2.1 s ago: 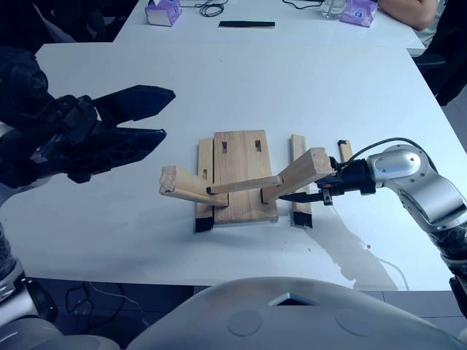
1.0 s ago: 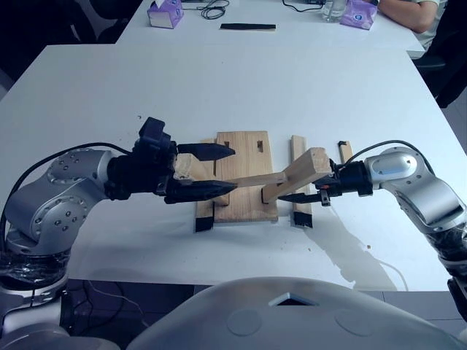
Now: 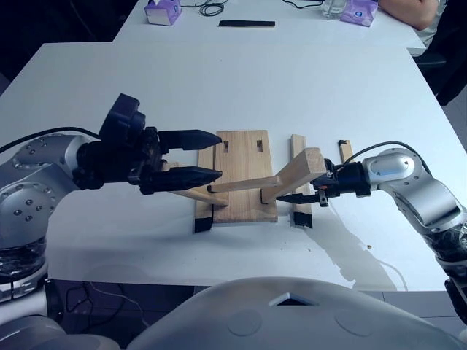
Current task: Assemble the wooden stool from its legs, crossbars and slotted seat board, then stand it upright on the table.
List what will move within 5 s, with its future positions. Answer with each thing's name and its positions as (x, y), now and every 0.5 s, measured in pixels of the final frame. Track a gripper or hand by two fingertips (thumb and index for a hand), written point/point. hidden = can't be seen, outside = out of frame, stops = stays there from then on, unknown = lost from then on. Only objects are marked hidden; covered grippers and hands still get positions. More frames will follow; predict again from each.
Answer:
left gripper: (222, 140)/(223, 174) (242, 149)/(238, 183) (263, 159)/(253, 192) (263, 168)/(254, 201) (265, 164)/(257, 195) (266, 152)/(261, 185) (267, 144)/(264, 178) (260, 133)/(261, 165) (230, 68)/(248, 100) (143, 136)/(184, 147) (134, 136)/(181, 148)
right gripper: (285, 181)/(276, 198) (284, 183)/(275, 200) (283, 184)/(274, 201) (279, 207)/(279, 212) (278, 207)/(279, 210) (278, 208)/(278, 210) (277, 208)/(278, 210) (277, 205)/(278, 209) (288, 189)/(286, 195) (332, 159)/(324, 169) (343, 151)/(326, 158)

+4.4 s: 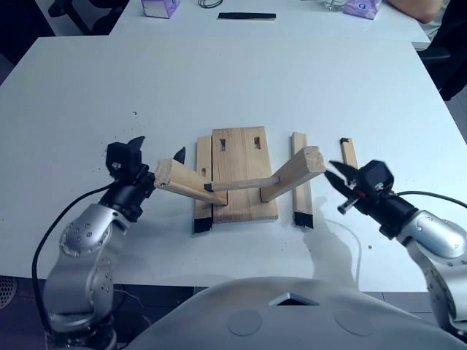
slotted wooden seat board: (242, 173) (242, 173) (242, 173) (244, 172) (250, 169) (250, 170) (250, 171) (250, 172) (252, 176) (246, 182) (242, 182)
wooden stool leg: (195, 187) (195, 187) (195, 187) (198, 185) (206, 176) (206, 176) (206, 175) (209, 179) (221, 193) (272, 191) (301, 178)
wooden stool leg: (290, 176) (290, 176) (290, 176) (291, 176) (295, 174) (294, 174) (293, 174) (297, 173) (310, 171) (295, 139) (282, 116)
short wooden crossbar: (242, 184) (243, 184) (243, 184) (244, 183) (249, 178) (249, 178) (249, 177) (253, 179) (265, 186) (280, 166) (287, 148)
wooden stool leg with black tip: (204, 184) (204, 184) (204, 184) (204, 184) (203, 183) (198, 185) (188, 187) (173, 191) (180, 191) (176, 193) (172, 195)
wooden stool leg with black tip: (301, 179) (301, 179) (301, 179) (302, 179) (303, 179) (308, 179) (318, 181) (339, 185) stops
left gripper: (144, 136)/(185, 147) (135, 136)/(181, 148) (126, 136)/(178, 150) (125, 132)/(180, 148) (151, 117)/(201, 139) (164, 135)/(204, 160) (171, 149)/(203, 176) (179, 142)/(207, 169) (219, 132)/(243, 167) (242, 150)/(263, 183) (224, 116)/(250, 149)
right gripper: (330, 161)/(323, 171) (341, 153)/(325, 160) (352, 144)/(327, 150) (353, 136)/(322, 142) (323, 133)/(294, 143) (324, 143)/(299, 157) (328, 153)/(306, 170) (320, 178)/(308, 197) (287, 213)/(286, 241) (276, 168)/(270, 191) (300, 152)/(291, 175)
human hand on the left: outside outside outside outside outside outside (21, 15)/(17, 25) (54, 24)/(54, 42) (72, 28)/(77, 41) (76, 37)/(76, 49) outside

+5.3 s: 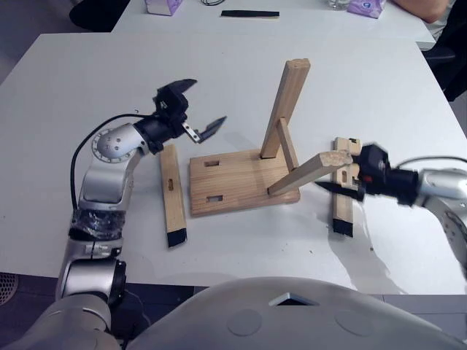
slotted wooden seat board: (242, 181) (244, 188) (244, 179) (243, 177) (243, 176) (246, 175) (252, 174) (258, 173) stops
wooden stool leg: (304, 174) (314, 172) (296, 116) (299, 115) (300, 115) (302, 114) (304, 109) (305, 105) stops
wooden stool leg: (283, 113) (277, 114) (229, 100) (231, 97) stops
short wooden crossbar: (288, 145) (289, 147) (262, 113) (265, 111) (266, 110) (268, 110) stops
wooden stool leg with black tip: (342, 185) (341, 184) (341, 184) (341, 184) (341, 184) (341, 184) (341, 184) (337, 184) (331, 183) stops
short wooden crossbar with black ends: (355, 162) (353, 161) (353, 161) (353, 161) (353, 161) (354, 162) (354, 162) (352, 160) (348, 158) (365, 141) (357, 81)
left gripper: (197, 81)/(226, 117) (219, 118)/(225, 154) (215, 126)/(222, 163) (204, 118)/(221, 154) (185, 119)/(211, 153) (176, 129)/(205, 161) (198, 152)/(221, 184) (204, 155)/(226, 187) (204, 154)/(226, 185) (190, 134)/(218, 162) (192, 70)/(224, 83)
right gripper: (325, 159)/(314, 182) (280, 209)/(282, 236) (282, 166)/(276, 187) (289, 148)/(281, 171) (331, 139)/(314, 155) (374, 151)/(350, 156) (375, 159)/(351, 161) (373, 162)/(350, 163) (360, 168)/(340, 168) (374, 155)/(360, 153) (373, 97)/(361, 100)

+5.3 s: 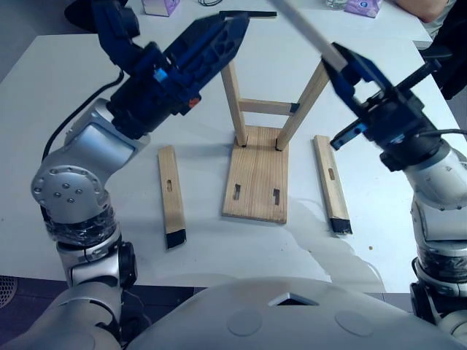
short wooden crossbar with black ends: (308, 29) (255, 59) (255, 63) (256, 68) (251, 79) (222, 105) (172, 151) (154, 172) (156, 175) (158, 178) (169, 177)
left gripper: (225, 15)/(247, 15) (258, 31)/(282, 31) (261, 43)/(276, 47) (263, 54)/(274, 61) (258, 63)/(268, 71) (227, 88)/(235, 99) (178, 139)/(183, 153) (160, 162)/(164, 176) (163, 165)/(167, 179) (166, 168)/(170, 182) (177, 167)/(182, 178)
right gripper: (333, 43)/(322, 57) (291, 67)/(286, 88) (285, 78)/(277, 92) (283, 84)/(274, 95) (289, 91)/(280, 107) (310, 100)/(296, 118) (346, 94)/(330, 109) (358, 92)/(341, 106) (354, 92)/(337, 106) (350, 92)/(333, 106) (340, 95)/(325, 110)

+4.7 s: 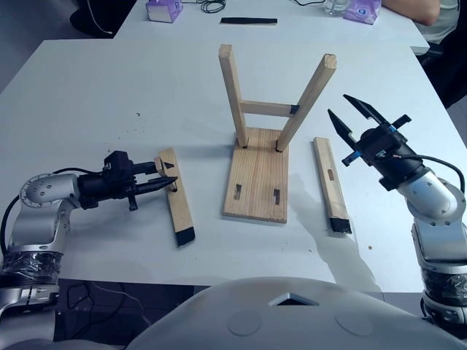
wooden stool leg with black tip: (176, 196) (182, 199) (188, 211) (188, 206) (188, 203) (188, 203) (187, 203) (187, 203) (188, 203) (187, 179) (188, 176)
short wooden crossbar with black ends: (166, 175) (171, 178) (173, 192) (174, 188) (175, 185) (173, 185) (172, 185) (172, 185) (180, 190) (180, 159) (181, 154)
left gripper: (174, 166)/(178, 178) (180, 168)/(184, 179) (188, 191)/(195, 203) (183, 139)/(196, 159) (181, 97)/(199, 124) (189, 99)/(203, 121) (207, 118)/(219, 140) (233, 149)/(243, 174) (220, 227)/(226, 246) (186, 191)/(193, 209) (168, 163)/(180, 181)
right gripper: (343, 95)/(328, 109) (338, 95)/(324, 110) (338, 89)/(324, 104) (339, 87)/(324, 102) (339, 85)/(324, 101) (336, 87)/(321, 103) (335, 91)/(320, 106) (334, 96)/(320, 111) (336, 97)/(320, 111) stops

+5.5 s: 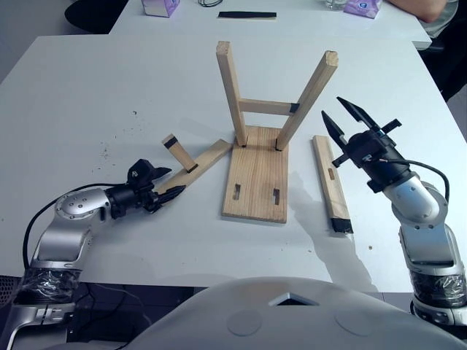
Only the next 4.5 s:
wooden stool leg with black tip: (188, 176) (189, 169) (190, 102) (245, 59) (315, 88) (317, 87) (320, 85) (316, 137) (306, 169) (316, 175)
short wooden crossbar with black ends: (180, 154) (181, 149) (150, 80) (152, 32) (207, 63) (228, 64) (249, 65) (261, 130) (256, 164) (265, 169)
left gripper: (171, 170)/(186, 186) (175, 168)/(190, 181) (174, 117)/(193, 126) (203, 87)/(223, 108) (237, 127)/(253, 161) (227, 147)/(238, 174) (216, 167)/(224, 188) (210, 168)/(218, 188) (208, 168)/(217, 188) (206, 169)/(215, 188)
right gripper: (336, 97)/(322, 110) (335, 95)/(320, 109) (336, 73)/(320, 88) (331, 72)/(313, 91) (319, 97)/(302, 120) (315, 94)/(297, 115) (311, 91)/(291, 109) (307, 135)/(294, 156) (292, 163)/(288, 186) (297, 168)/(295, 192)

